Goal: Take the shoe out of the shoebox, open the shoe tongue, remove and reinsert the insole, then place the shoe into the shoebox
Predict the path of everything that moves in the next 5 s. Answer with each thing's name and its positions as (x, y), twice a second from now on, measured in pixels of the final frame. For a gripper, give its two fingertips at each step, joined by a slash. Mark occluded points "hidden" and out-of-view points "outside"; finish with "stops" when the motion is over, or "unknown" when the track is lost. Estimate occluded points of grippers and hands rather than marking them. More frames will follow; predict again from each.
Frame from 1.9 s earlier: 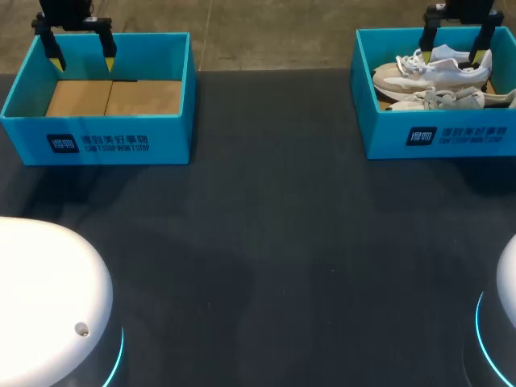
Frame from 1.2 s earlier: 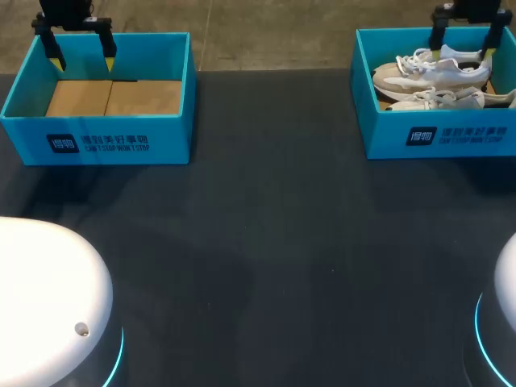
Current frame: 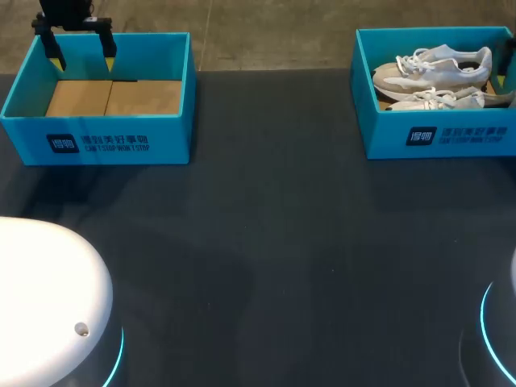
white sneaker: (450, 113) (450, 113) (450, 113) (450, 113) (450, 109) (451, 91) (449, 63) (434, 54) (390, 81) (345, 119) (313, 167)
black insole with white logo: hidden hidden hidden hidden hidden hidden hidden hidden (382, 89) (355, 117) (323, 164)
robot's right gripper: (503, 84)/outside (508, 96)/outside (506, 105)/outside (505, 113)/outside (512, 112)/outside outside outside outside (468, 68)/(475, 68) (426, 104)/(433, 103) (396, 150)/(402, 149)

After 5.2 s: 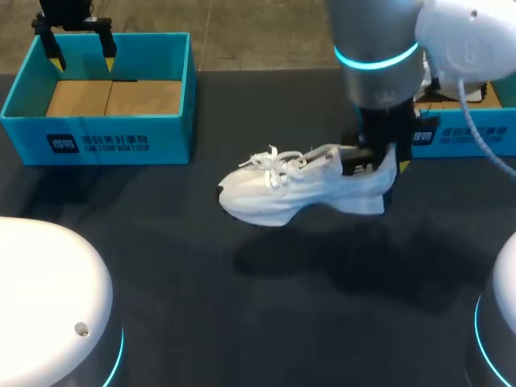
white sneaker: (304, 186) (295, 219) (290, 227) (284, 235) stops
black insole with white logo: (314, 183) (304, 217) (299, 225) (294, 234) stops
robot's right gripper: (391, 168)/(397, 166) (379, 199)/(385, 197) (359, 220)/(365, 219) (356, 227)/(361, 227) (337, 220)/(370, 216) (327, 196)/(369, 179) (336, 197)/(365, 166) (343, 199)/(365, 166) (343, 198)/(359, 161) (364, 199)/(364, 161) (383, 215)/(373, 176)

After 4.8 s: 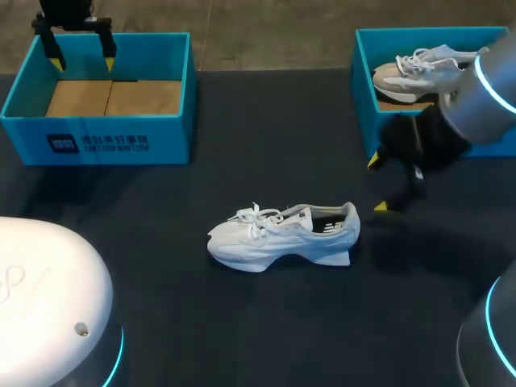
robot's right gripper: (378, 207)/(373, 169) (384, 222)/(374, 183) (384, 225)/(374, 186) (380, 234)/(371, 198) (364, 247)/(359, 214) (344, 251)/(340, 217) (331, 252)/(327, 217) (330, 258)/(326, 222) stops

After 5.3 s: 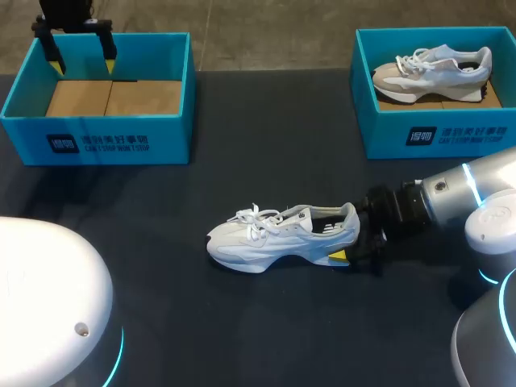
robot's left gripper: (66, 71)/(108, 70) (88, 85)/(131, 75) (130, 101)/(175, 91) (182, 130)/(228, 122) (228, 163)/(274, 163) (251, 187)/(296, 193) (275, 200)/(317, 209) (275, 210)/(316, 221) (265, 217)/(306, 227) (252, 209)/(287, 214) (259, 209)/(263, 209)

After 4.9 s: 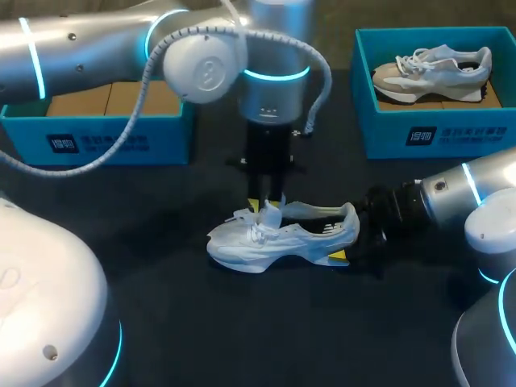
robot's left gripper: (258, 210)/(269, 211) (243, 212)/(245, 212) (226, 228)/(228, 228) (215, 236)/(226, 236) (197, 232)/(239, 234) (210, 208)/(249, 226) (233, 180)/(260, 211) (280, 177)/(283, 191) (292, 198)/(292, 199) (296, 201)/(296, 202) (312, 217)/(312, 218)

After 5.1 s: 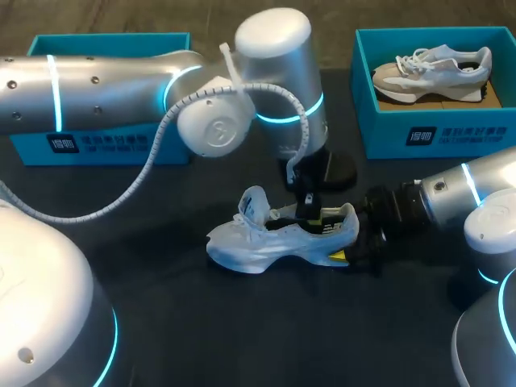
black insole with white logo: (291, 238) (291, 238) (291, 238) (291, 238) (291, 238) (291, 238) (291, 237) (291, 236) (290, 233) (287, 227) (285, 221)
robot's left gripper: (315, 221)/(315, 222) (314, 236)/(314, 236) (313, 237)/(311, 244) (317, 237)/(315, 247) (316, 236)/(315, 245) (315, 238)/(315, 241) (314, 236)/(314, 238) (305, 231)/(305, 232) (306, 228)/(306, 229) (297, 219)/(297, 220) (289, 214)/(289, 215)

